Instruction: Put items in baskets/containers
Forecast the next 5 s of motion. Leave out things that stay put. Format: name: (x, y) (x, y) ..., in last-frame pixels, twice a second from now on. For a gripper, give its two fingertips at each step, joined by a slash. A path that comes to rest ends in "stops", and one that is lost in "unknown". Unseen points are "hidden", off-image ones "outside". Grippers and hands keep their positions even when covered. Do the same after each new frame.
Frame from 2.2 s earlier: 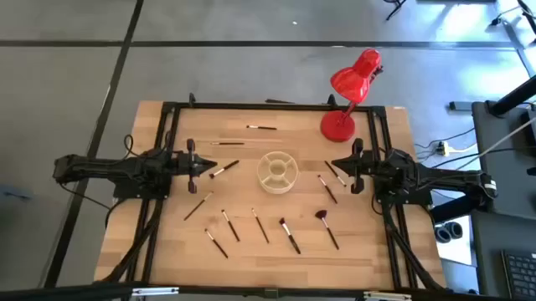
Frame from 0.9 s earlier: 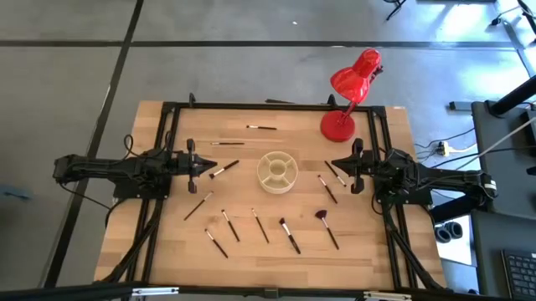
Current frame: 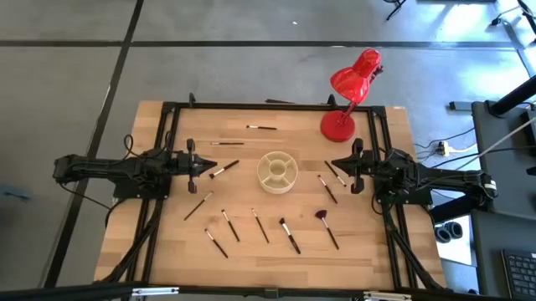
small black-handled makeup brush: (327, 189) (327, 189) (327, 189) (327, 189) (327, 189) (327, 189) (327, 189) (329, 189) (329, 184) (312, 163) (280, 158)
robot's left gripper: (218, 164)/(218, 165) (218, 164)/(218, 165) (218, 164)/(218, 165) (217, 159)/(217, 159) (217, 158)/(217, 159) (216, 154)/(216, 154) (216, 153)/(216, 153) (213, 146)/(213, 146) stops
robot's right gripper: (330, 164)/(330, 164) (330, 166)/(330, 165) (330, 156)/(330, 156) (326, 171)/(326, 170) (326, 172)/(327, 172) (318, 180)/(320, 177) (314, 177)/(318, 174) (318, 180)/(321, 176) (320, 177)/(320, 177) (301, 143)/(301, 143) (277, 152)/(277, 152)

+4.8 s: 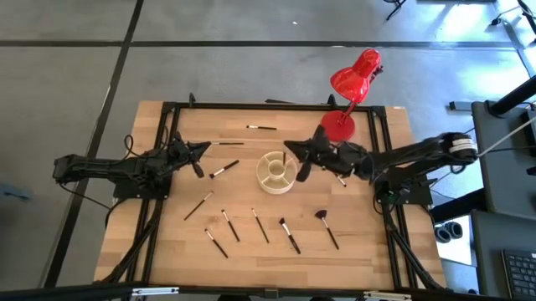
small black-handled makeup brush: (284, 154) (273, 164) (277, 171) stops
slim black-handled makeup brush: (336, 174) hidden (336, 174) (336, 174) (336, 174) (335, 174) (328, 171) (309, 160) (298, 162) (290, 166) (289, 169)
robot's left gripper: (211, 143)/(211, 143) (211, 143)/(211, 143) (210, 141)/(210, 142) (210, 141)/(210, 142) (209, 140)/(209, 140) (209, 140)/(209, 140) (211, 143)/(211, 143) (221, 149)/(223, 152) (259, 156)/(260, 164) (283, 161)/(281, 166) (283, 156)/(282, 159)
robot's right gripper: (285, 144)/(285, 144) (272, 158)/(272, 157) (281, 161)/(283, 157) (334, 175)/(338, 172) (345, 186)/(349, 182) (343, 187)/(346, 184) (338, 184)/(338, 184) (318, 172)/(318, 172) (303, 181)/(303, 181) stops

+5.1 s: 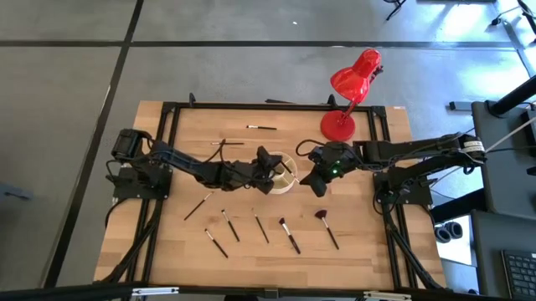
slim black-handled makeup brush: (289, 170) (287, 165) (287, 161) (288, 162) (288, 165) (287, 165) (283, 166) (279, 166) (276, 167) stops
robot's left gripper: (282, 158)/(282, 160) (279, 152)/(279, 153) (282, 150)/(282, 151) (286, 166)/(286, 167) (286, 168)/(286, 169) (286, 168)/(286, 169) (283, 160)/(283, 168) (271, 141)/(272, 153) (247, 124)/(251, 133) (244, 115)/(248, 122) (248, 121)/(250, 127)
robot's right gripper: (301, 183)/(301, 183) (300, 180)/(301, 176) (305, 154)/(310, 147) (301, 159)/(303, 151) (298, 160)/(300, 153) (298, 157)/(298, 156) (299, 149)/(300, 148) (289, 151)/(290, 150) (273, 160)/(273, 158) stops

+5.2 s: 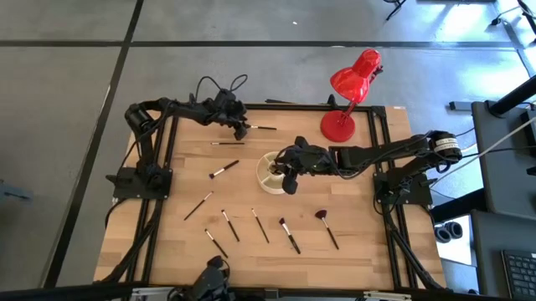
small black-handled makeup brush: (261, 127) (263, 128) (264, 132) (268, 139) (271, 145) (274, 149) (276, 149) (276, 147) (272, 142) (276, 160) (276, 167)
robot's left gripper: (248, 120)/(251, 127) (247, 124)/(248, 129) (250, 130)/(250, 131) (250, 127)/(250, 127) (258, 137)/(258, 137) (261, 140)/(261, 140) (261, 141)/(261, 141) (262, 140)/(262, 141) (240, 126)/(242, 133) (231, 130)/(233, 139) (229, 133)/(231, 141)
robot's right gripper: (273, 166)/(274, 160) (273, 166)/(275, 161) (273, 166)/(275, 161) (275, 161)/(277, 157) (272, 149)/(275, 140) (268, 144)/(271, 134) (264, 145)/(266, 140) (263, 143)/(263, 142) (264, 133)/(264, 133) (277, 150)/(277, 150) (273, 154)/(275, 150)

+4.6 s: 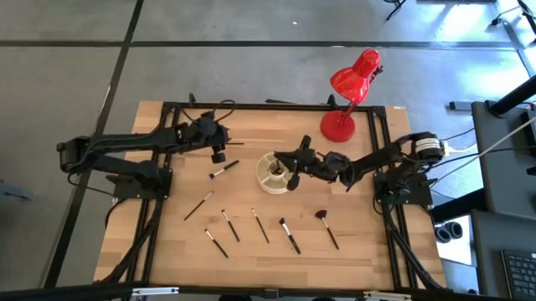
thin fine-tipped makeup brush: (227, 143) (227, 143) (227, 143) (227, 143) (227, 143) (227, 140) (237, 143) (255, 151) (272, 158) (276, 160) (276, 161)
robot's left gripper: (229, 130)/(231, 138) (228, 134)/(230, 142) (220, 134)/(222, 140) (212, 139)/(214, 143) (212, 144)/(214, 148) (211, 146)/(211, 146) (219, 134)/(219, 134) (243, 131)/(243, 131) (258, 146)/(258, 146) (263, 151)/(263, 151) (262, 149)/(262, 149)
robot's right gripper: (275, 153)/(275, 153) (274, 152)/(276, 148) (279, 153)/(281, 149) (279, 154)/(281, 150) (279, 154)/(281, 150) (279, 154)/(281, 150) (274, 157)/(276, 153) (268, 145)/(270, 139) (272, 141)/(273, 136) (271, 159)/(271, 156) (270, 159)/(270, 159)

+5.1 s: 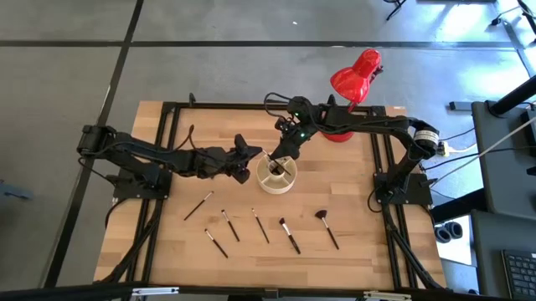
thin fine-tipped makeup brush: (276, 161) (270, 151) (266, 155) (272, 161) stops
thick black-and-silver makeup brush: hidden hidden (224, 169) (224, 169) (224, 169) (224, 169) (224, 169) (225, 169) (230, 163) (238, 154) (245, 145)
robot's left gripper: (262, 149)/(262, 149) (260, 140)/(260, 143) (242, 128)/(245, 135) (239, 130)/(242, 137) (237, 140)/(240, 147) (216, 172)/(218, 178) (207, 169)/(211, 177) (213, 173)/(215, 177) (214, 168)/(214, 169) (226, 152)/(226, 152) (241, 139)/(241, 139)
robot's right gripper: (270, 160)/(270, 160) (264, 149)/(264, 148) (264, 150)/(264, 150) (271, 158)/(272, 155) (277, 148)/(279, 143) (287, 150)/(289, 145) stops

